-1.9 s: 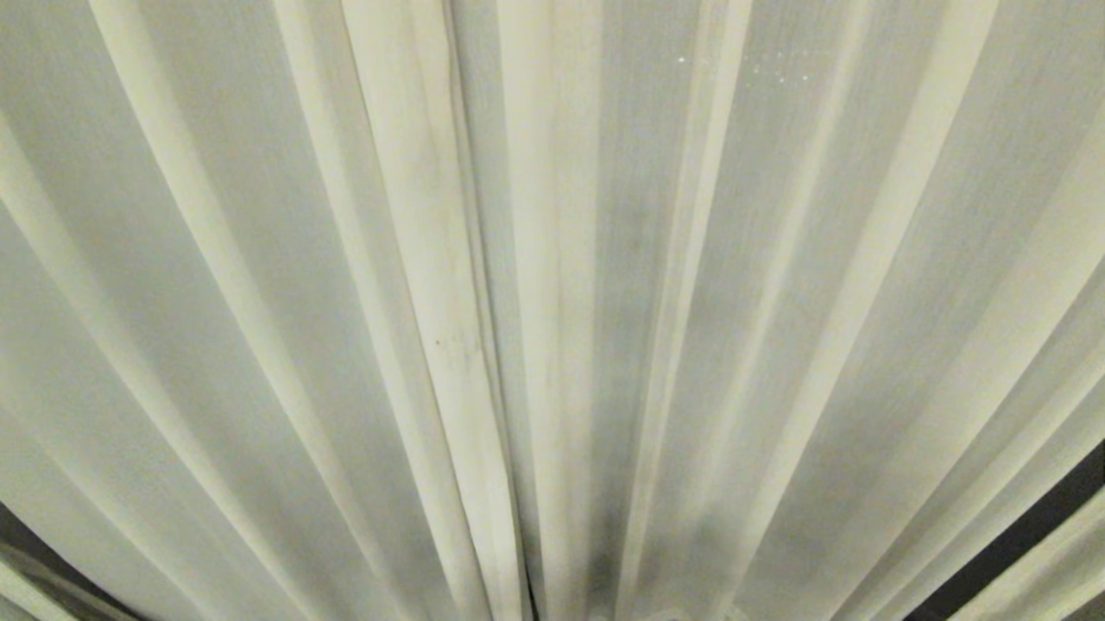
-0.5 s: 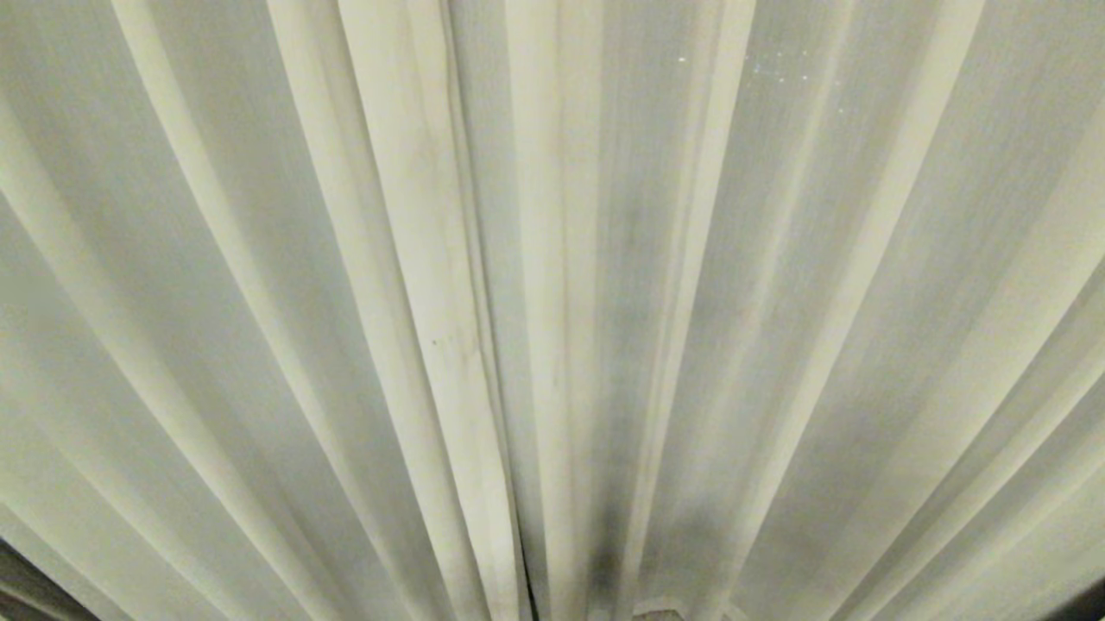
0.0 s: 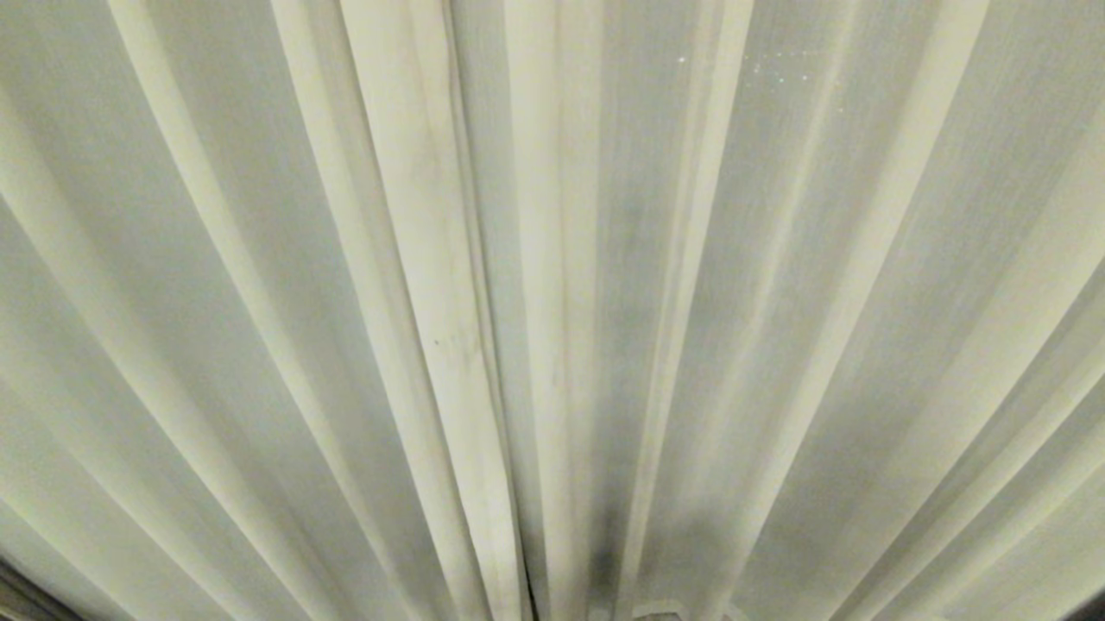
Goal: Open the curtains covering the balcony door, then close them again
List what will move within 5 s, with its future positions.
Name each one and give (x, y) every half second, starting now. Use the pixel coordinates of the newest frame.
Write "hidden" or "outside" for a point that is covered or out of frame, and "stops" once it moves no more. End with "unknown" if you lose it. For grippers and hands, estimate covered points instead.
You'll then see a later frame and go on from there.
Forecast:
robot's left gripper: outside outside outside outside outside outside (95, 155) (175, 177) (251, 169) (302, 153) (322, 137)

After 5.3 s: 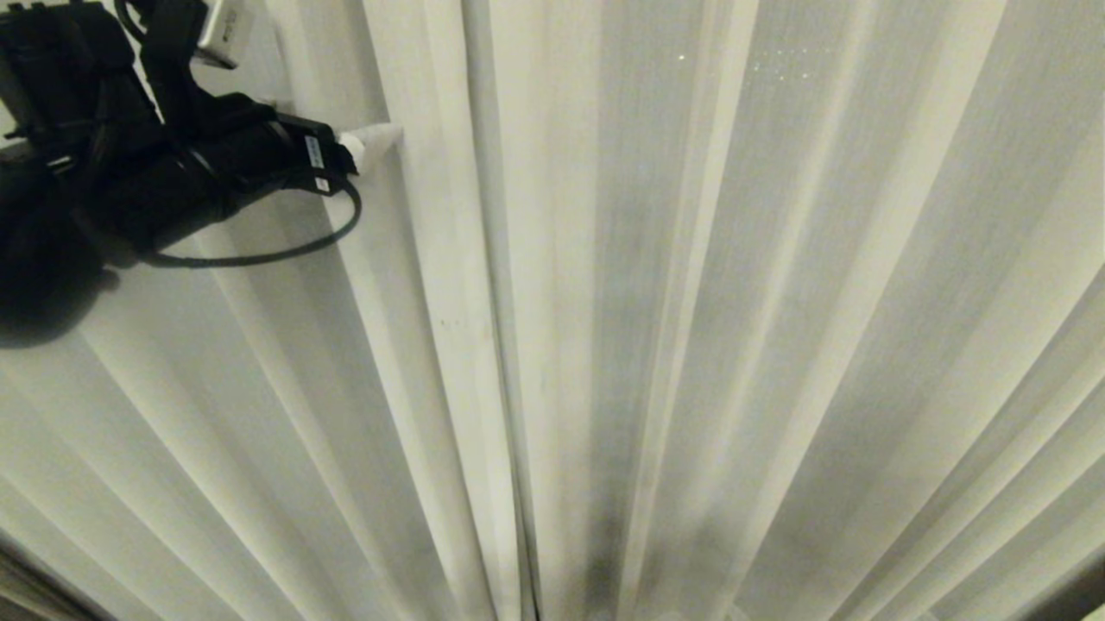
white sheer curtain panel: (259, 302) (259, 302) (259, 302) (258, 302) (249, 309) (240, 312) stops
robot's left gripper: (324, 131) (321, 133) (327, 129) (329, 127) (311, 114) (286, 111) (234, 86) (193, 65) (140, 71) (140, 94) (140, 105)

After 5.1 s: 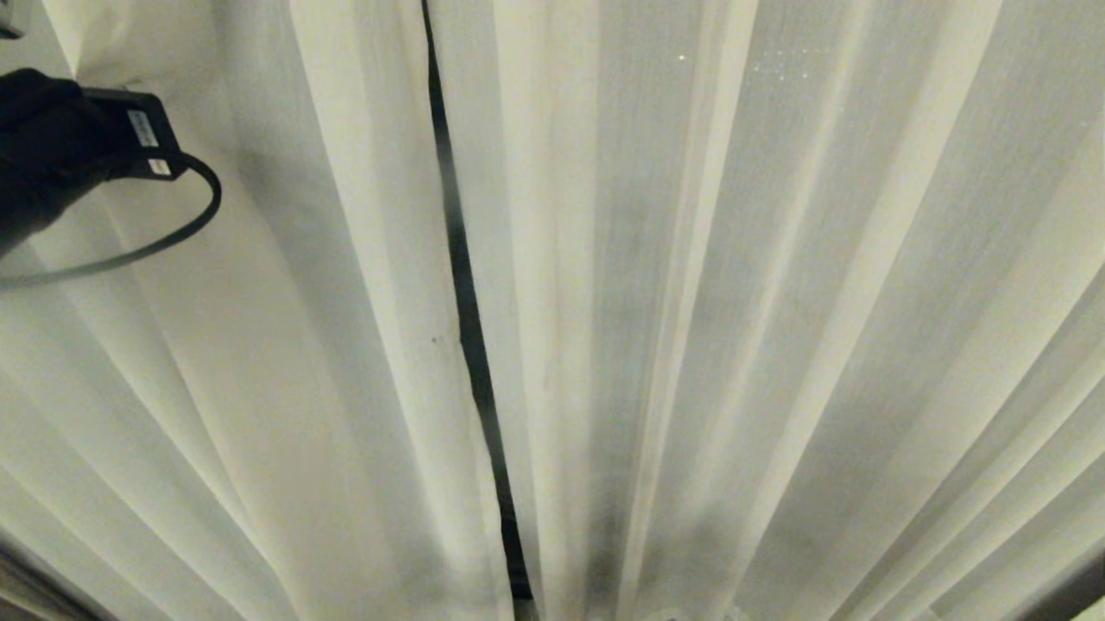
white sheer curtain panel: (237, 314) (244, 313) (270, 307) (279, 301) (275, 300) (266, 300) (274, 302) (272, 305) (253, 305) (236, 305) (240, 308)
robot's left gripper: (140, 106) (136, 114) (132, 115) (130, 114) (112, 101) (117, 86) (117, 95) (101, 97) (98, 97) (96, 92) (90, 80)

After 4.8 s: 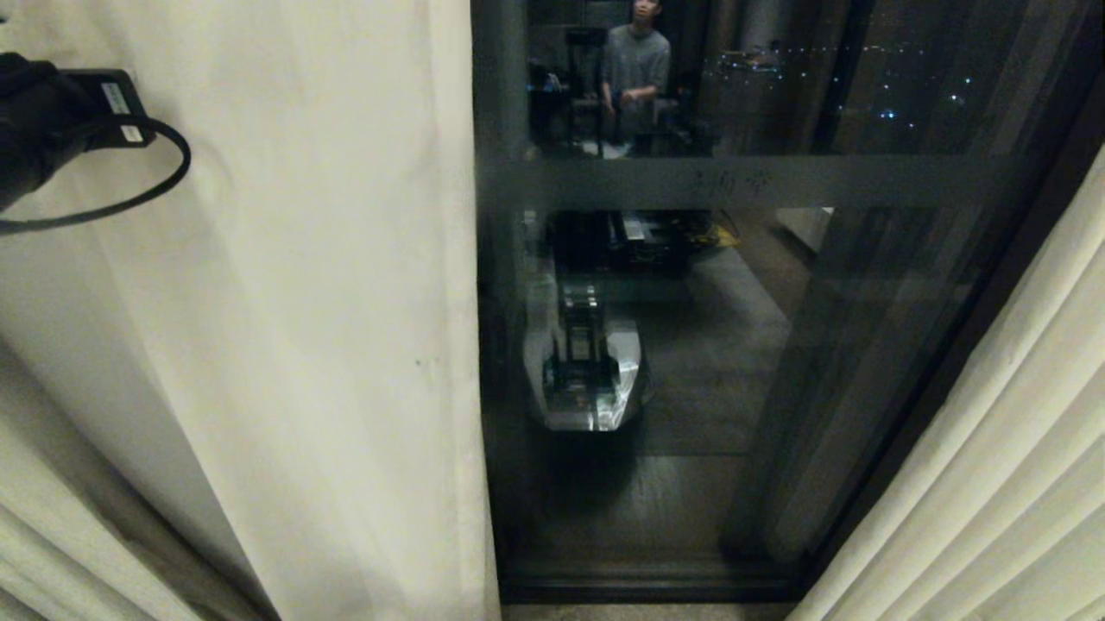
white sheer curtain panel: (245, 304) (232, 315) (199, 336) (168, 354) (131, 376) (125, 384) stops
robot's left gripper: (102, 90) (44, 87) outside outside stops

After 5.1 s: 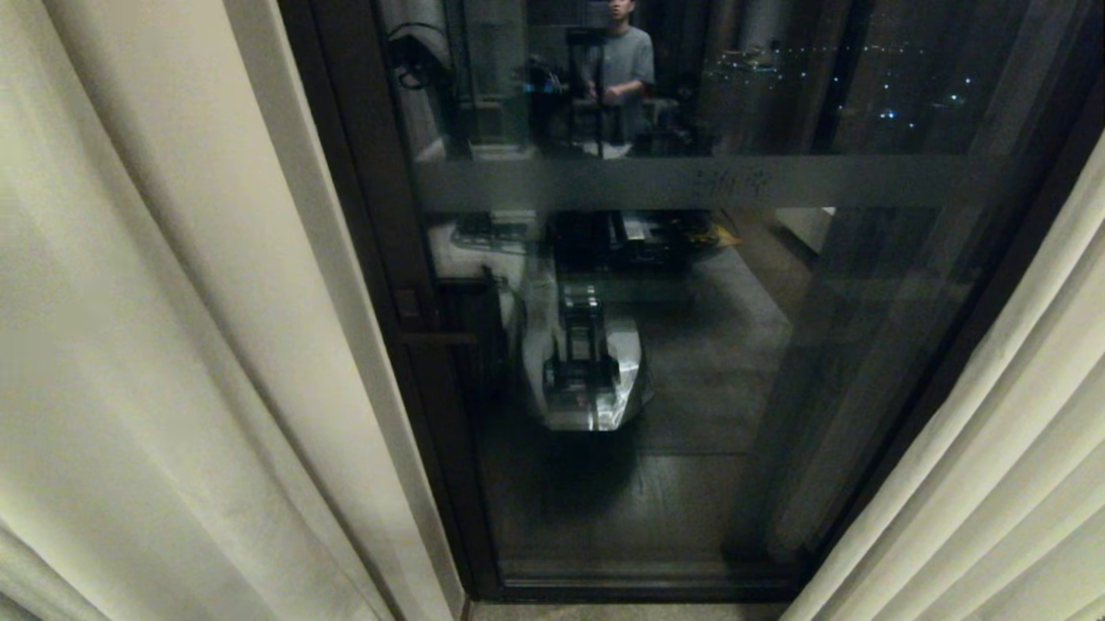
robot's left gripper: outside outside outside outside outside (35, 344) (148, 457) outside outside outside outside

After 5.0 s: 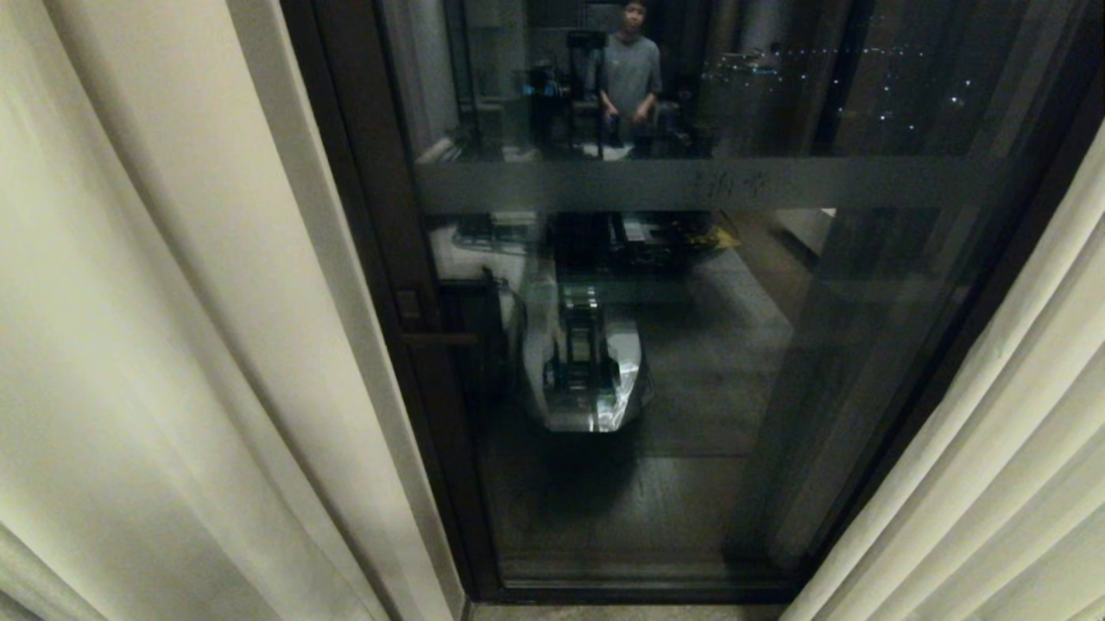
white sheer curtain panel: (126, 385) (118, 404) (111, 423) (103, 444) (95, 481) (87, 504) stops

